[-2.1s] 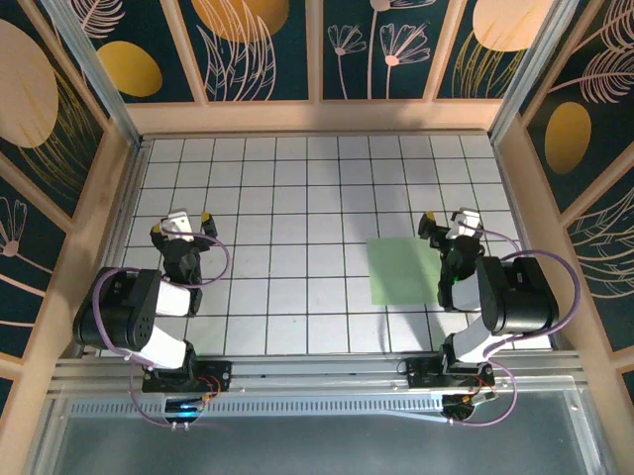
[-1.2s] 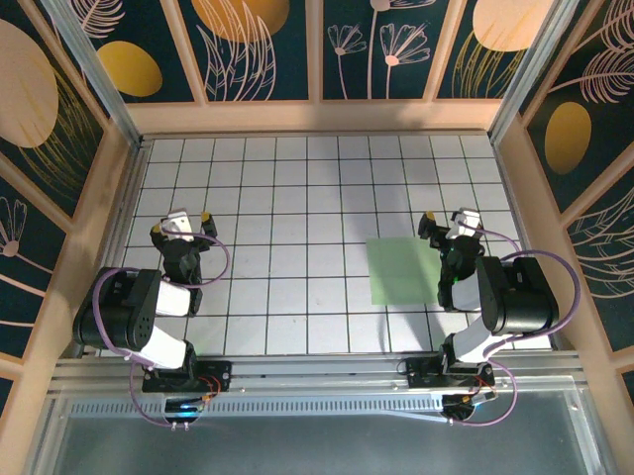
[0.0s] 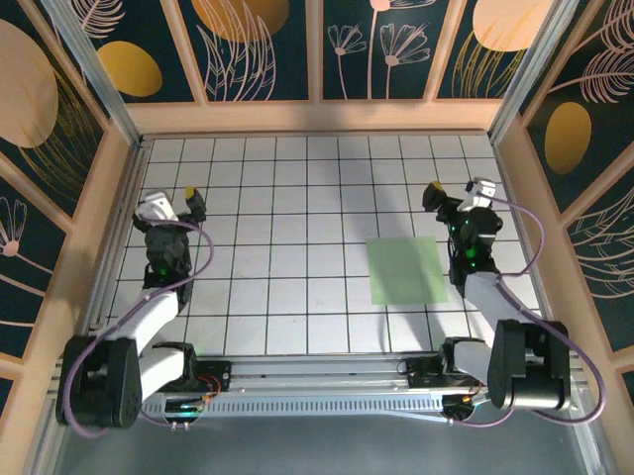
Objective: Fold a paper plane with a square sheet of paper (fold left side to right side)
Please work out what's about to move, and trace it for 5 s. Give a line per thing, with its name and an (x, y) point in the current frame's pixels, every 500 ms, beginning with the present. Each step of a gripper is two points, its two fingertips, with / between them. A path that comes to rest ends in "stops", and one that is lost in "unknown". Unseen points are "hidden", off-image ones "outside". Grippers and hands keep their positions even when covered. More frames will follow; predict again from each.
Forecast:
green square paper sheet: (406, 270) (406, 270) (401, 269) (373, 260) (339, 249) (327, 244) (327, 243) (327, 243) (327, 242) (324, 240) (320, 240)
robot's left gripper: (149, 201)/(186, 189) (210, 216)/(236, 204) (247, 237)/(271, 226) (242, 233)/(268, 222) (241, 235)/(267, 223) (242, 235)/(268, 223) (273, 244)/(286, 239) (301, 252)/(305, 250) (300, 258)/(302, 258) (301, 257)/(302, 257) (295, 252)/(304, 249)
robot's right gripper: (436, 184)/(469, 192) (389, 220)/(410, 231) (371, 259)/(391, 269) (342, 249)/(360, 259) (302, 235)/(318, 246) (295, 229)/(311, 241) (321, 210)/(340, 218) (330, 221)/(356, 222) (327, 222)/(354, 220) (321, 237)/(341, 234) (324, 242)/(332, 241)

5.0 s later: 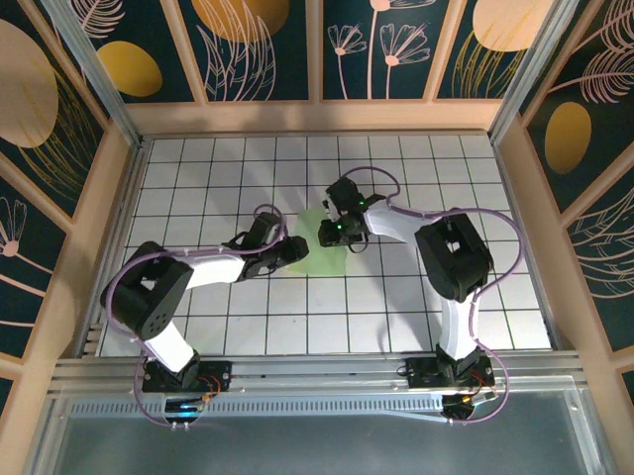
green square paper sheet: (320, 240) (331, 219) (331, 212) (323, 214) (318, 226) (315, 249) (312, 253) (322, 252) (326, 248) stops
robot's left gripper: (294, 252)/(304, 248) (258, 231)/(277, 220) (277, 203)/(286, 207) (298, 207)/(298, 208) (301, 219)/(301, 219) (295, 247)/(295, 247) (291, 250)/(294, 249) (306, 243)/(318, 237) (320, 247)/(330, 242) (322, 244)/(323, 244) (321, 246)/(322, 245)
robot's right gripper: (324, 242)/(332, 241) (334, 221)/(338, 221) (328, 209)/(330, 208) (320, 214)/(323, 213) (341, 205)/(354, 205) (353, 230)/(358, 231) (344, 252)/(345, 252) (343, 251)/(344, 251) (341, 251)/(342, 251) (349, 236)/(355, 238) (337, 240)/(346, 244)

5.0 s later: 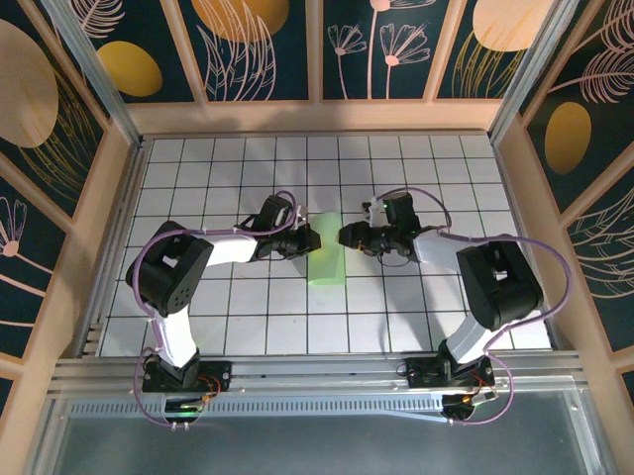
robot's left gripper: (321, 246)/(322, 245) (319, 245)/(322, 244) (306, 240)/(318, 235) (308, 246)/(321, 241) stops
robot's right gripper: (337, 240)/(346, 244) (337, 245)/(338, 245) (340, 248)/(340, 248) (340, 248)/(340, 248) (338, 247)/(344, 249) (353, 234)/(363, 237) stops

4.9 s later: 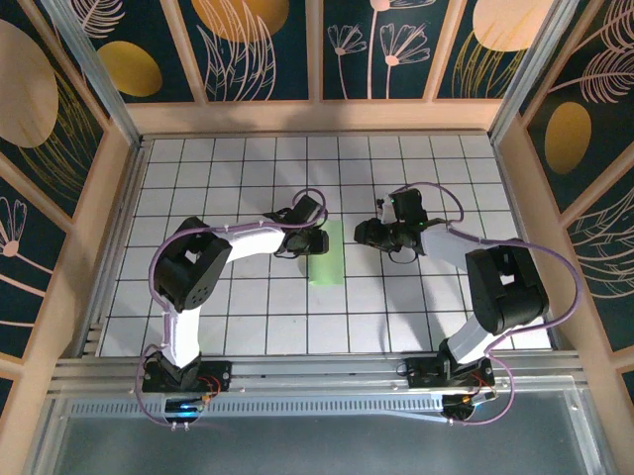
robot's left gripper: (308, 246)/(321, 246) (308, 246)/(321, 246) (308, 247)/(321, 246) (308, 247)/(321, 246) (308, 247)/(321, 246) (308, 246)/(322, 245) (290, 231)/(304, 229) (313, 242)/(319, 241) (312, 251)/(316, 250) stops
robot's right gripper: (356, 237)/(366, 240) (355, 237)/(365, 241) (355, 237)/(365, 241) (347, 245)/(350, 246) (337, 255)/(337, 255) (337, 257)/(338, 257) (338, 257)/(338, 257) (338, 257)/(338, 257) (338, 257)/(338, 257) (337, 255)/(337, 255) (323, 241)/(323, 241)

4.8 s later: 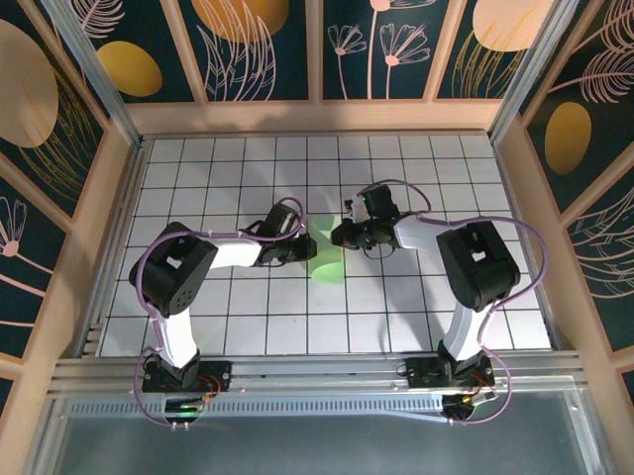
robot's left gripper: (311, 251)/(314, 251) (311, 251)/(315, 251) (314, 251)/(318, 250) (315, 257)/(318, 256) (310, 270)/(313, 269) (308, 282)/(311, 282) (306, 269)/(307, 269) (314, 260)/(314, 260) stops
robot's right gripper: (331, 242)/(331, 242) (321, 246)/(321, 246) (322, 247)/(322, 247) (322, 247)/(322, 247) (322, 247)/(322, 247) (322, 247)/(322, 247) (322, 247)/(322, 247) (322, 247)/(322, 247) (322, 247)/(322, 247) (330, 236)/(330, 236) (328, 267)/(328, 267)

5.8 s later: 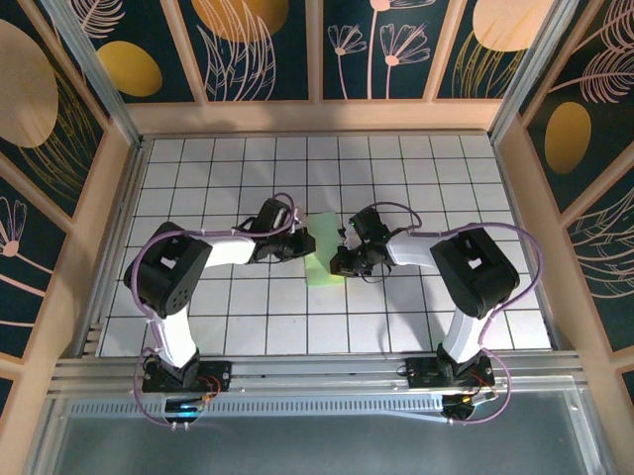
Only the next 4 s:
robot's left gripper: (315, 248)/(315, 248) (314, 245)/(315, 244) (310, 241)/(311, 241) (300, 218)/(301, 218) (289, 224)/(290, 224) (317, 238)/(318, 237) (312, 236)/(313, 236) (305, 224)/(306, 224) (300, 217)/(301, 217)

